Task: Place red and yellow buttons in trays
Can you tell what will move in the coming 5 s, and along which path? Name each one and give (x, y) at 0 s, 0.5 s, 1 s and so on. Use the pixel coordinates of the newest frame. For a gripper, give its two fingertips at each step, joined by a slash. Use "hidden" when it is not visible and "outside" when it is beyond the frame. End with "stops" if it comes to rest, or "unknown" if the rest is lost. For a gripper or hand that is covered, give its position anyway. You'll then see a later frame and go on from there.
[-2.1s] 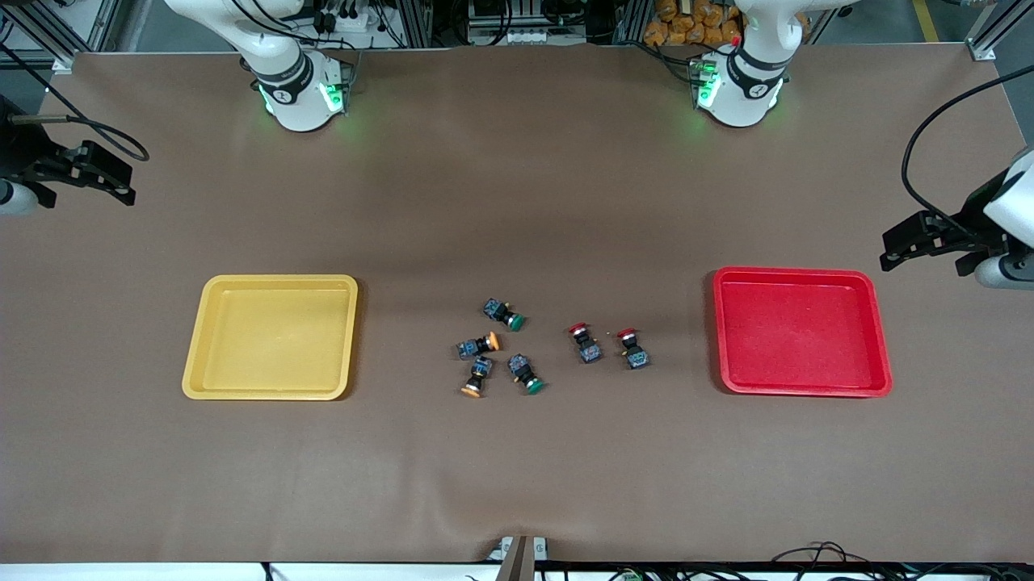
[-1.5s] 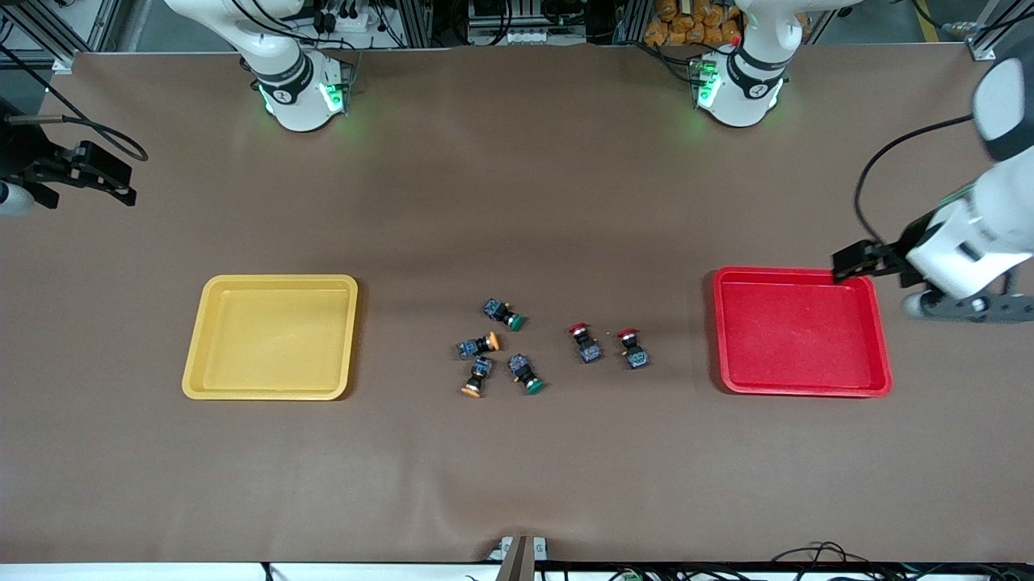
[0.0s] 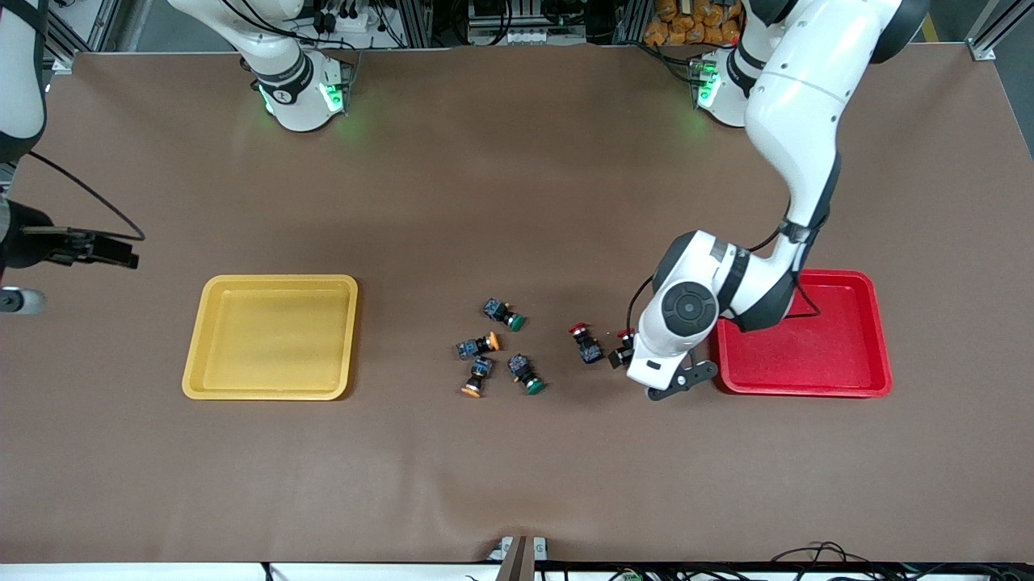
red push button: (632, 349) hidden hidden hidden hidden (789, 357) (824, 357) (827, 356) hidden (822, 357) (822, 357)
yellow push button: (478, 344) (478, 344) (478, 344) (478, 344) (478, 344) (478, 344) (478, 344) (478, 344) (478, 344) (471, 344) (425, 341)
robot's left gripper: (622, 360)/(662, 343) (616, 366)/(654, 348) (623, 363)/(640, 354) (638, 372)/(655, 364) (711, 369)/(731, 365) (787, 372)/(807, 372) (823, 367)/(843, 366) (807, 366)/(841, 364) (768, 375)/(814, 369) (695, 371)/(738, 356) (619, 347)/(659, 329)
robot's right gripper: (75, 261)/(135, 264) (104, 293)/(158, 303) (229, 326)/(266, 355) (297, 336)/(327, 372) (356, 348)/(377, 388) (393, 347)/(410, 387) (420, 339)/(435, 378) (443, 330)/(459, 368) (459, 334)/(469, 355) (452, 348)/(458, 362) (419, 354)/(426, 367)

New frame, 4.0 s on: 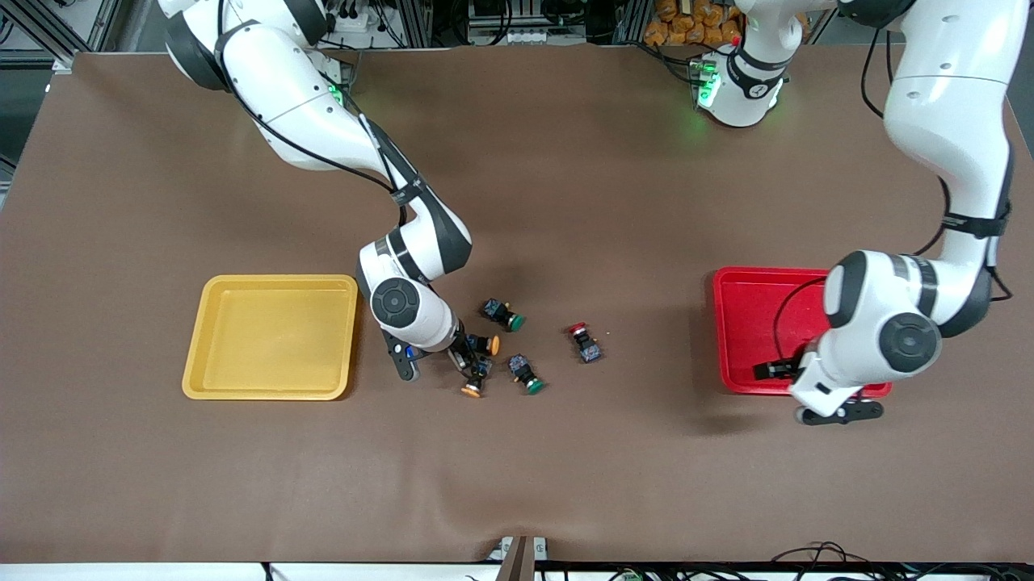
red push button: (585, 342) (585, 342) (585, 342) (585, 342) hidden (583, 350) (617, 349) (682, 347) (738, 350) (772, 353) (786, 356)
yellow push button: (478, 344) (471, 344) (422, 341) (362, 339) (285, 337) (247, 336) (233, 336) (238, 337) (239, 337) (239, 337) hidden
robot's left gripper: (764, 375)/(810, 369) (690, 370)/(734, 355) (616, 346)/(656, 328) (583, 354)/(621, 335) (568, 356)/(605, 338) (579, 357)/(596, 349) (612, 365)/(630, 358) (675, 361)/(694, 358) (737, 363)/(757, 363) (771, 365)/(791, 367) (769, 366)/(806, 371)
robot's right gripper: (460, 335)/(469, 354) (451, 349)/(457, 362) (416, 354)/(423, 367) (347, 356)/(358, 366) (262, 360)/(276, 364) (220, 363)/(234, 362) (227, 359)/(242, 358) (213, 359)/(252, 359) (236, 354)/(274, 361) (267, 353)/(303, 368) (329, 350)/(365, 372)

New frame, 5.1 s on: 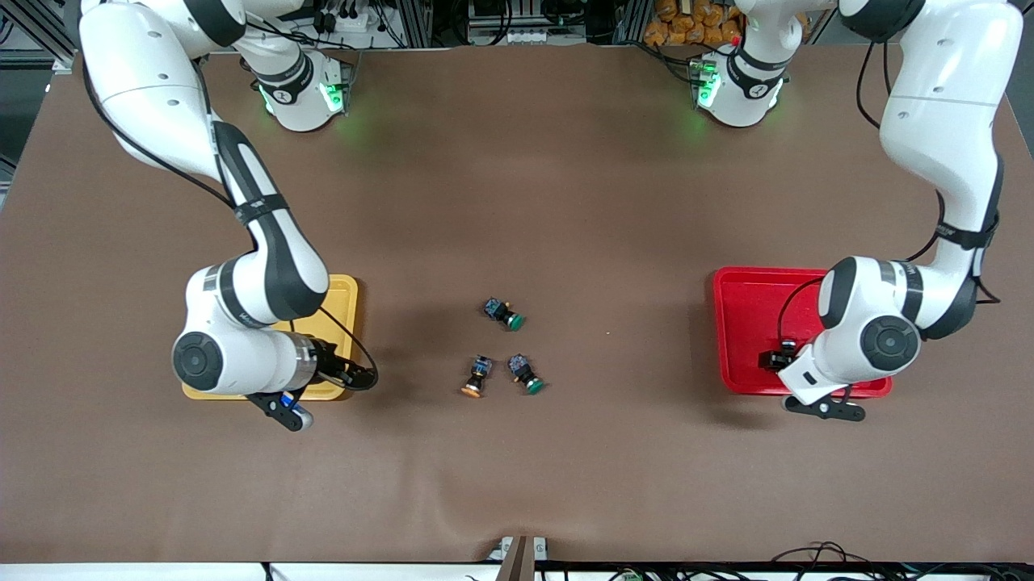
yellow push button: (477, 378) (477, 378) (477, 378) (477, 378) (471, 378) (439, 382) (389, 381) (335, 376) (296, 368) (288, 361) (288, 360)
robot's left gripper: (769, 367)/(813, 373) (804, 369)/(859, 374) (818, 340)/(879, 344) (830, 306)/(893, 309) (867, 268)/(936, 270) (882, 239)/(954, 241) (874, 237)/(946, 238) (868, 235)/(936, 237) (874, 240)/(943, 241) stops
robot's right gripper: (336, 350)/(372, 373) (396, 367)/(430, 389) (456, 365)/(489, 389) (467, 356)/(501, 376) (475, 365)/(490, 374) (454, 370)/(466, 379) (395, 370)/(409, 377) (321, 367)/(337, 370) (295, 362)/(310, 362) (280, 354)/(295, 354) (268, 354)/(307, 355)

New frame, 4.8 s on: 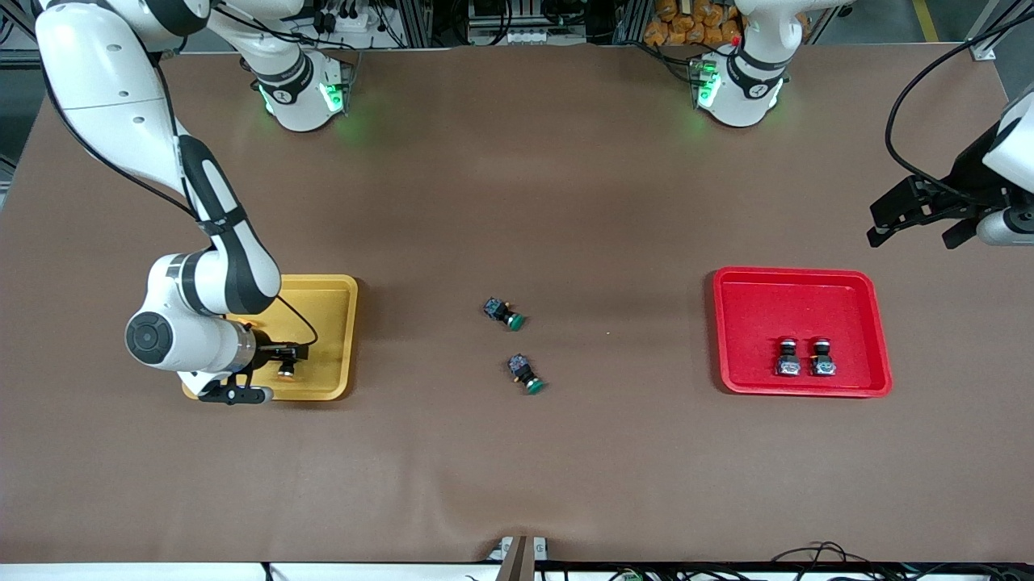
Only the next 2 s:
robot's right gripper: (275, 354)/(304, 354) (257, 354)/(299, 355) (204, 356)/(251, 357) (149, 340)/(204, 340) (62, 289)/(132, 284)

